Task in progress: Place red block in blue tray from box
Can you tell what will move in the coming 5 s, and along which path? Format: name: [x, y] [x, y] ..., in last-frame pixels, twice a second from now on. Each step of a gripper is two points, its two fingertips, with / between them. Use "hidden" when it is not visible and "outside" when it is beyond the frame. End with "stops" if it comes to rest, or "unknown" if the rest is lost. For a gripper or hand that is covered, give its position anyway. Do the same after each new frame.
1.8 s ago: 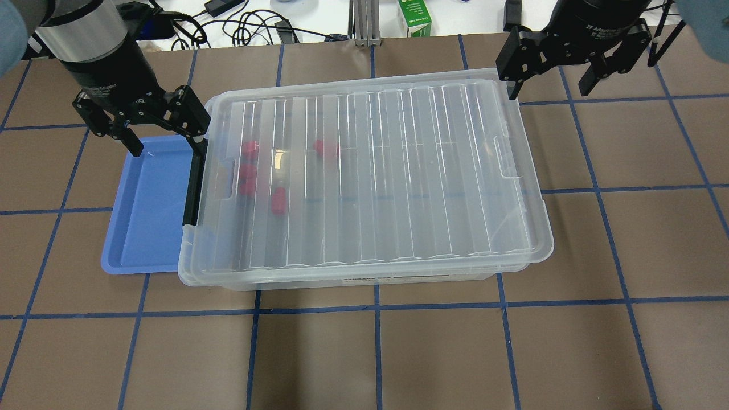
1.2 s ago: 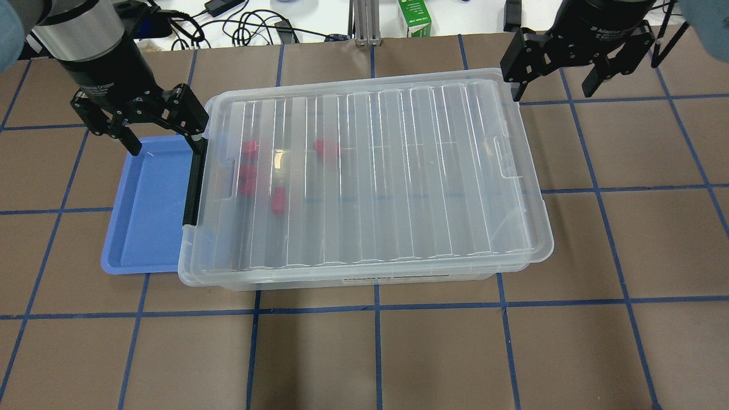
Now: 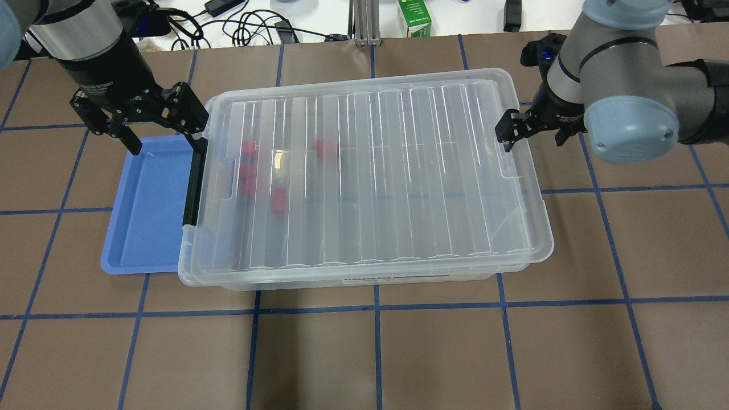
clear plastic box lid: [364, 173] [373, 172] [398, 171] [419, 171] [438, 171] [464, 171] [485, 171] stops
robot's left gripper: [142, 150]/[199, 149] [142, 150]/[200, 149] [141, 150]/[199, 148] [140, 147]/[198, 145] [142, 144]/[199, 142] [157, 143]/[212, 139] [165, 147]/[216, 143] [201, 167]/[248, 161] [211, 180]/[252, 175] [228, 179]/[262, 174] [249, 189]/[280, 184]
robot's right gripper: [508, 146]/[555, 142] [517, 146]/[564, 142] [543, 142]/[591, 138] [572, 141]/[620, 137] [592, 141]/[641, 137] [620, 143]/[670, 140] [639, 145]/[690, 143] [644, 140]/[696, 138] [675, 104]/outside [678, 98]/outside [558, 93]/[623, 93]

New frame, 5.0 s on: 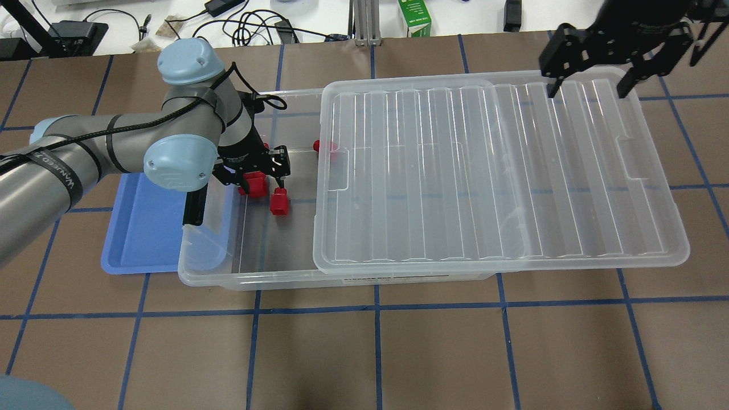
red block: [279, 202] [279, 202] [279, 202] [279, 201] [276, 197] [270, 176] [233, 155] [164, 132] [113, 145] [127, 172] [146, 190]
robot's left gripper: [248, 188]/[280, 183] [255, 198]/[286, 193] [260, 204]/[289, 199] [263, 204]/[291, 199] [271, 200]/[285, 198] [265, 179]/[280, 177] [240, 147]/[258, 145] [160, 132]/[178, 130] [101, 153]/[118, 153] [123, 178]/[139, 178] [147, 191]/[162, 189]
robot's right gripper: [561, 92]/[626, 93] [514, 96]/[576, 95] [512, 97]/[574, 96] [512, 97]/[574, 96] [512, 97]/[574, 96] [512, 97]/[574, 96] [512, 97]/[574, 96] [513, 97]/[574, 96] [522, 94]/[584, 92] [634, 87]/[696, 77] outside

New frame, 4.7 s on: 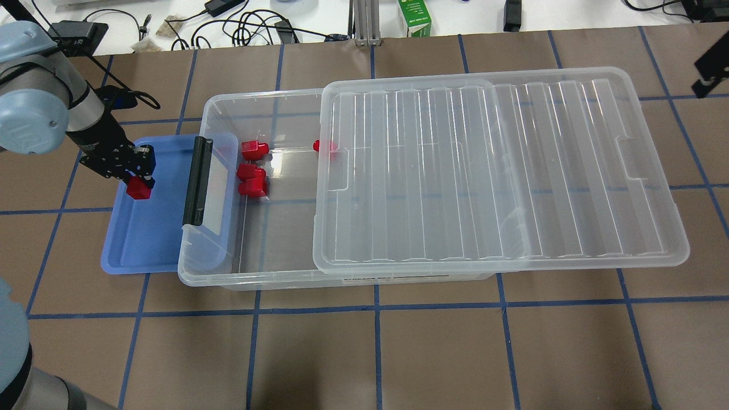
clear plastic box lid: [487, 171] [487, 171] [487, 171] [482, 171] [465, 170] [410, 171] [394, 171] [379, 172] [369, 173] stops
red block: [139, 187] [151, 193] [164, 199] [170, 202] stops
robot's left gripper: [136, 185]/[151, 184] [153, 195]/[167, 193] [150, 196]/[175, 193] [129, 169]/[168, 165] [79, 103]/[127, 99] [55, 78]/[110, 70] [98, 88]/[155, 78] [127, 112]/[187, 107] [142, 145]/[203, 140] [145, 150]/[206, 144] [146, 160]/[207, 155]
robot's right gripper: [693, 91]/outside outside [681, 163]/outside [660, 163]/[711, 162] [619, 161]/[668, 163] [578, 155]/[627, 157] [555, 154]/[604, 154] [542, 154]/[591, 155] [532, 154]/[580, 154] [536, 141]/[585, 139] [558, 109]/[616, 107]

